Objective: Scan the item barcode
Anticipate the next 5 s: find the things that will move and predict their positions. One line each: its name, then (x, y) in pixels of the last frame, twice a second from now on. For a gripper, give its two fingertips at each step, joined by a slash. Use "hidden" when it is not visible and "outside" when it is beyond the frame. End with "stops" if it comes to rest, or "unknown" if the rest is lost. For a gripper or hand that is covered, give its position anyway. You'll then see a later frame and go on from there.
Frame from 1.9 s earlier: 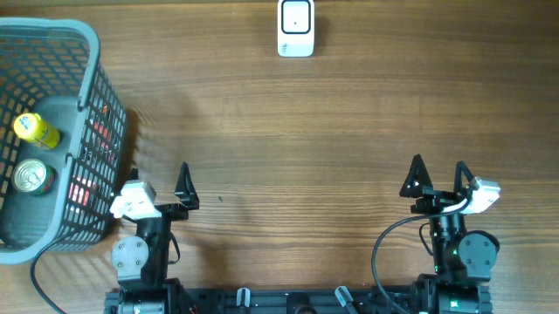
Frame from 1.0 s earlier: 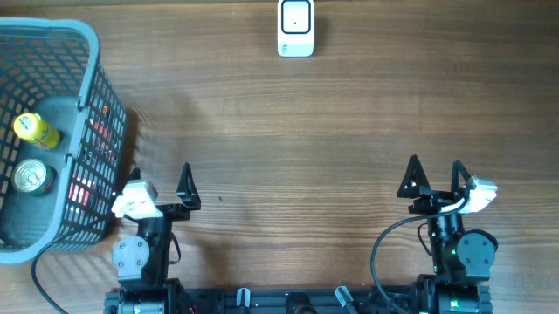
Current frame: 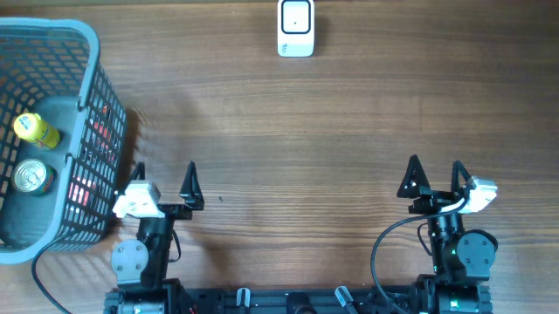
yellow bottle: (37, 131) (37, 131) hidden hidden (37, 131) (37, 131) (23, 111) (66, 51) (199, 62) (241, 97) (239, 99)
robot's left gripper: (144, 164)/(189, 163) (133, 118)/(181, 121) (60, 75)/(108, 58) outside (14, 150)/(39, 113) (30, 143)/(41, 126) (6, 129)/(17, 111) (2, 47)/(12, 27) (225, 56)/(243, 46) (230, 99)/(251, 90) (214, 84)/(253, 72)

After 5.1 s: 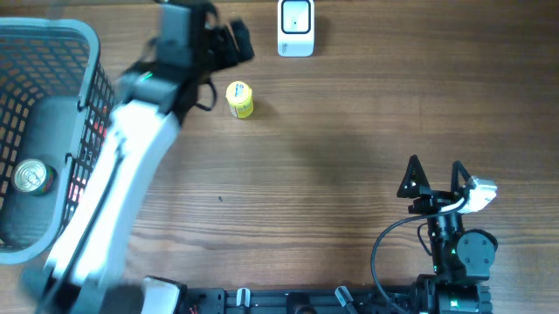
tin can: (33, 177) (33, 177) (33, 177) hidden hidden hidden hidden (66, 55) hidden hidden hidden
robot's left gripper: (198, 46)/(244, 33) outside (25, 202)/(37, 162) (31, 198)/(41, 158) (32, 193)/(39, 164) (43, 187)/(48, 159) (36, 97)/(33, 67) (151, 40)/(154, 16) (247, 112)/(278, 104) (252, 138)/(279, 133) (248, 130)/(279, 152)

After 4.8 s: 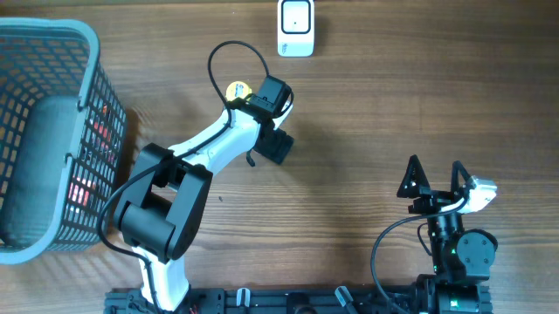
small pink and white pack: (82, 189) hidden (82, 189) (82, 189) (84, 192) (80, 165) (72, 115) (98, 73) (167, 120) (236, 167) (306, 214)
robot's left gripper: (247, 131)/(280, 150) (243, 106)/(285, 128) outside (51, 207)/(62, 163) (69, 216)/(85, 176) (75, 214)/(87, 184) (39, 176)/(48, 146) (85, 66)/(106, 48) (279, 129)/(301, 144) (277, 157)/(303, 178) (287, 204)/(309, 234)

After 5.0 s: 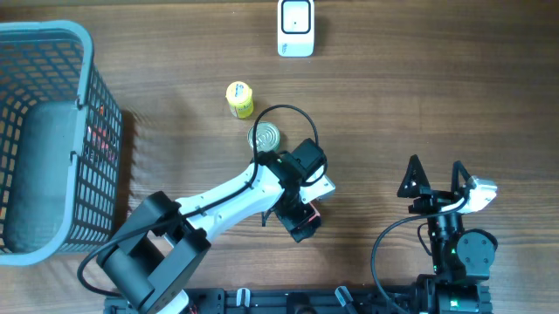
small pink and white pack: (306, 214) hidden hidden (263, 173) stops
black and red packet: (100, 136) (100, 136) (100, 136) (100, 136) (98, 136) (97, 135) (96, 134) (93, 130) (71, 107) (46, 83) (154, 87)
robot's left gripper: (287, 204)/(309, 234) (287, 198)/(304, 220) (251, 161)/(275, 177) (245, 101)/(291, 123) outside (82, 135)/(104, 113) (93, 131)/(109, 121) (98, 123)/(99, 123) (64, 91)/(64, 91) (23, 68)/(23, 68) (158, 62)/(158, 62)

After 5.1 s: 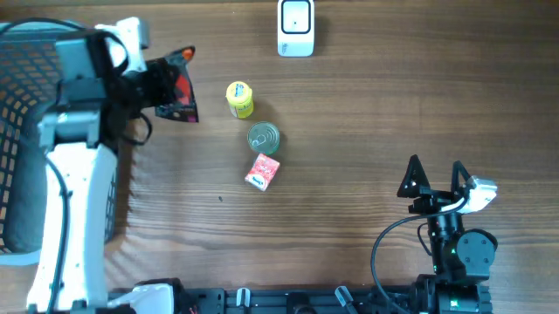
black and red packet: (177, 88) (254, 110) (327, 146) (337, 145) (339, 144) (336, 144) (326, 145) (329, 144) (331, 142) (333, 139) (335, 129)
robot's left gripper: (176, 72)/(176, 72) (254, 97)/(254, 97) (301, 133)/(301, 133) (308, 143)/(311, 144) (336, 165)/(340, 167) (326, 158)/(329, 160) (301, 142)/(314, 143) (308, 131)/(338, 123) (312, 136)/(336, 124) (322, 132)/(329, 127) (336, 129)/(336, 129)

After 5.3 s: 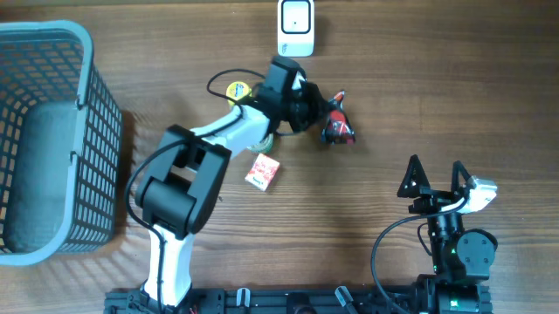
yellow bottle: (239, 99) (240, 106) (234, 117) (228, 126) (222, 135) stops
black and red packet: (337, 122) (326, 93) (310, 92) (293, 90) (276, 87) (278, 85) (280, 85) (276, 87) (273, 89) stops
robot's left gripper: (335, 110)/(335, 110) (322, 88)/(322, 88) (318, 93)/(318, 93) (287, 93)/(287, 93) (273, 92)/(273, 92) (273, 92)/(273, 92) (264, 79)/(264, 79) (276, 53)/(276, 53) (257, 83)/(285, 57) (247, 83)/(271, 64) (262, 86)/(272, 76)

